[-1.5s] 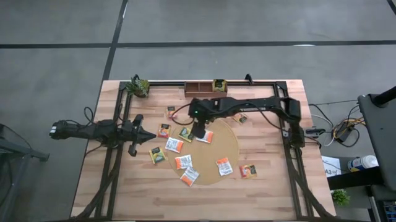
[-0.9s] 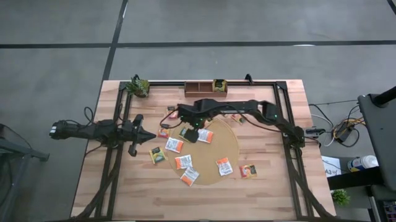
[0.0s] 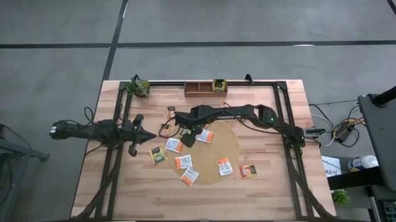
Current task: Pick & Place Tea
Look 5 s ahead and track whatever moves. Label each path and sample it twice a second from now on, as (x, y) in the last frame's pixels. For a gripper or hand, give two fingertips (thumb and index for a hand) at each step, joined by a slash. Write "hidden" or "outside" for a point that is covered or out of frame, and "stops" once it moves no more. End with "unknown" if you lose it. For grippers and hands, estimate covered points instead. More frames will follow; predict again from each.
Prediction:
robot's right gripper: (190, 138)/(196, 130) (191, 137)/(197, 129) (192, 138)/(197, 131) (193, 136)/(193, 136) (192, 132)/(192, 132) (191, 130)/(191, 130) (188, 125)/(188, 125) (187, 124)/(187, 124) (186, 132)/(188, 126) (188, 131)/(187, 122) (189, 128)/(189, 120)

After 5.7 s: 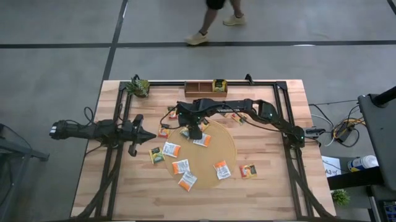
green and yellow tea packet: (187, 134) (187, 133) (187, 133) (187, 133) (187, 133) (187, 132) (186, 128) (190, 119) (199, 104) (209, 92) (218, 85)
robot's right gripper: (190, 131)/(189, 123) (190, 130)/(190, 121) (190, 132)/(190, 124) (187, 128)/(187, 120) (188, 130)/(188, 122) (188, 128)/(188, 125) (186, 121)/(186, 121) (189, 115)/(189, 115) (198, 101)/(198, 101) (209, 85)/(209, 85) (217, 77)/(217, 77)

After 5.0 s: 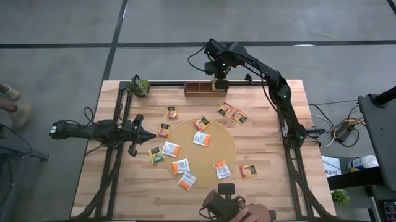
human hand: (231, 220)/(241, 202) (226, 220)/(242, 204) (225, 220)/(241, 204) (225, 220)/(242, 200) (225, 220)/(242, 200) (226, 220)/(243, 199) (230, 220)/(244, 197) (235, 221)/(241, 207) (238, 221)/(242, 215) (237, 221)/(243, 213) (235, 220)/(244, 210)
robot's right gripper: (217, 77)/(217, 77) (221, 84)/(221, 84) (220, 83)/(220, 83) (221, 80)/(221, 80) (221, 82)/(221, 82) (221, 82)/(221, 81) (222, 81)/(222, 76) (220, 82)/(220, 77) (216, 89)/(216, 89) (222, 88)/(222, 88) (221, 89)/(221, 89)

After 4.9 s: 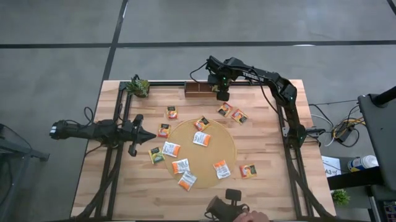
robot's right gripper: (221, 89)/(221, 89) (220, 88)/(220, 88) (221, 86)/(221, 86) (223, 87)/(223, 87) (219, 90)/(219, 90) (216, 80)/(216, 80) (216, 80)/(216, 80) (217, 85)/(217, 85) (216, 81)/(216, 81) (206, 88)/(206, 88) (197, 108)/(197, 108)

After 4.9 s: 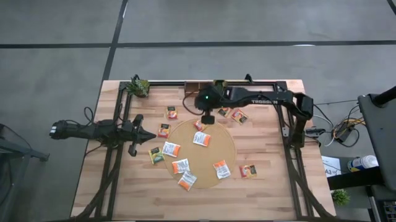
robot's left gripper: (156, 137)/(156, 137) (156, 137)/(156, 137) (156, 137)/(156, 137) (156, 137)/(156, 137) (156, 137)/(156, 137) (156, 137)/(156, 137) (156, 137)/(156, 137) (154, 134)/(154, 134) (150, 131)/(150, 131) (153, 127)/(152, 128) (159, 123)/(156, 128)
robot's right gripper: (198, 105)/(198, 105) (195, 118)/(196, 113) (191, 133)/(192, 125) (188, 133)/(188, 125) (188, 140)/(186, 133) (187, 141)/(186, 133) (187, 141)/(185, 133) (183, 138)/(183, 131) (181, 136)/(181, 129) (190, 135)/(190, 127) (198, 131)/(198, 122)

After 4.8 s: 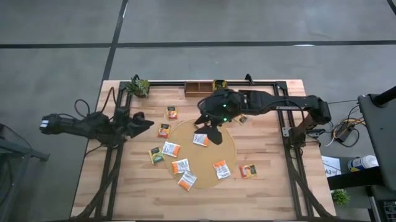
robot's left gripper: (157, 124)/(154, 128) (160, 120)/(157, 126) (157, 123)/(158, 132) (157, 137)/(158, 147) (148, 145)/(151, 155) (154, 145)/(154, 155) (158, 145)/(157, 156) (158, 146)/(157, 156) (156, 151)/(156, 152) (158, 152)/(158, 152) (156, 150)/(156, 150)
robot's right gripper: (196, 132)/(195, 124) (201, 129)/(201, 121) (203, 127)/(203, 119) (204, 128)/(204, 119) (205, 128)/(205, 120) stops

